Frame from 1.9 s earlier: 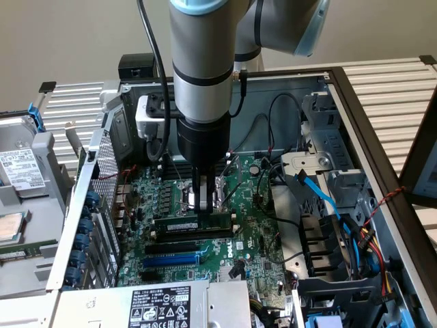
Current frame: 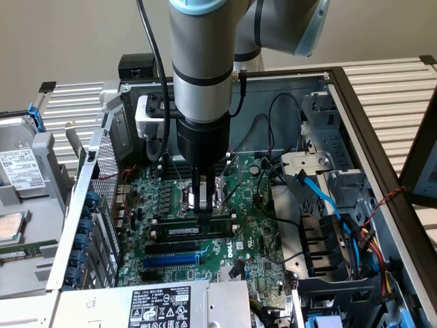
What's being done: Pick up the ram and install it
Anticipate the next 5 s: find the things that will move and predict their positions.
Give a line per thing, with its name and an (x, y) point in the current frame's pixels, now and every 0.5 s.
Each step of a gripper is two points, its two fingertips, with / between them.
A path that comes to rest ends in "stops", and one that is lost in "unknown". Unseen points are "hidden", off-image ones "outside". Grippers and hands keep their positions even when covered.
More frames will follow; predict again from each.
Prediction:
black robot gripper: (203, 223)/(203, 210) (203, 223)/(203, 210) (203, 222)/(203, 212) (203, 219)/(203, 215) (203, 219)/(203, 215) (205, 219)/(205, 215) (212, 218)/(212, 214) (215, 219)/(215, 214) (216, 222)/(216, 217) stops

